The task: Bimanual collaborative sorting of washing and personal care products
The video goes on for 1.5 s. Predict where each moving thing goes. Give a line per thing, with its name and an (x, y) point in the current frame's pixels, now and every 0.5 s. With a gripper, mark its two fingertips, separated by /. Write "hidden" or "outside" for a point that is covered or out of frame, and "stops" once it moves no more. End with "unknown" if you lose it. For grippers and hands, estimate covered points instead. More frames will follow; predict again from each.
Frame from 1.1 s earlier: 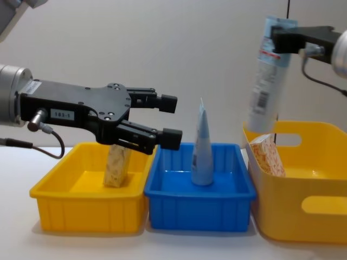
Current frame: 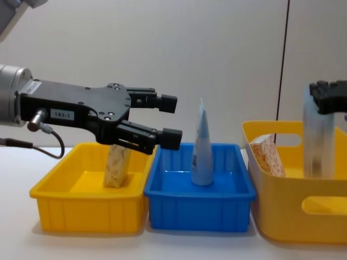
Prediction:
light blue and white tube: (319, 140) (340, 192) (339, 206) (339, 206)
right gripper: (320, 105)/(313, 90) (301, 109)/(325, 96) (274, 93)/(314, 79) (254, 76)/(292, 67)

